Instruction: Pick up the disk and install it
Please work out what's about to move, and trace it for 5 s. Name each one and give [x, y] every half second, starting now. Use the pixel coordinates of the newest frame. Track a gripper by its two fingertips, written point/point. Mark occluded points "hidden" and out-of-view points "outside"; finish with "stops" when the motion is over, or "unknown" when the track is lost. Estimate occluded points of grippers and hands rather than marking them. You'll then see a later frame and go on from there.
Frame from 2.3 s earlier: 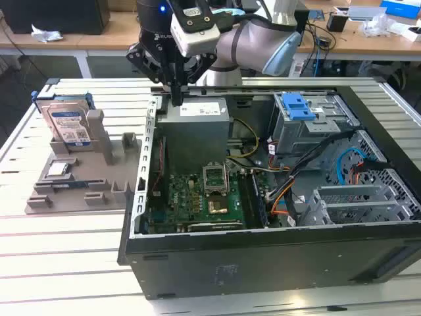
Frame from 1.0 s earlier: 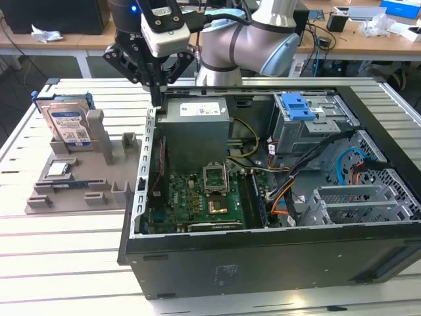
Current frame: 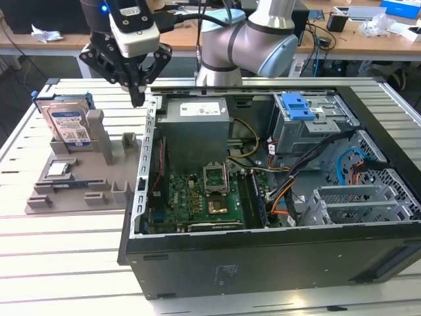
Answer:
black two-finger gripper: [136, 107]/[140, 106] [129, 107]/[133, 106] [121, 107]/[126, 106] [114, 107]/[119, 106] [107, 107]/[111, 107] [101, 107]/[106, 107] [94, 107]/[99, 106] [82, 107]/[88, 106] [72, 106]/[77, 105] [61, 104]/[66, 103] [50, 103]/[55, 102]

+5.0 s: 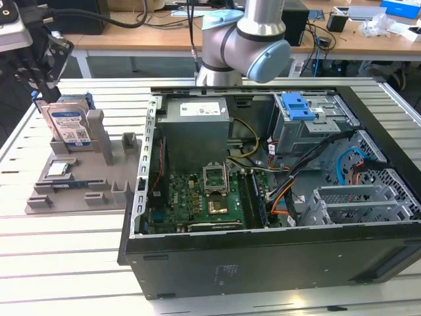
black two-finger gripper: [50, 103]/[55, 102] [42, 97]/[47, 96] [37, 93]/[42, 93] [35, 92]/[39, 92] stops

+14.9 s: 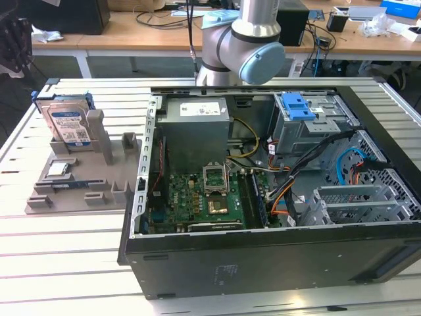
black two-finger gripper: [33, 92]/[34, 90] [31, 95]/[36, 87] [29, 98]/[39, 85] [28, 99]/[39, 84] [30, 97]/[42, 82] [32, 95]/[44, 81] [33, 94]/[45, 80] stops

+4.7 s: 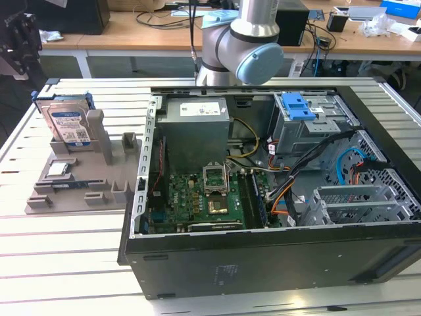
black two-finger gripper: [36, 95]/[47, 80] [37, 95]/[48, 81] [39, 95]/[50, 82] [42, 95]/[52, 83] [45, 97]/[55, 86] [47, 101]/[57, 89] [48, 103]/[58, 92] [50, 107]/[60, 95] [51, 110]/[61, 99] [53, 115]/[62, 103] [54, 117]/[62, 106]

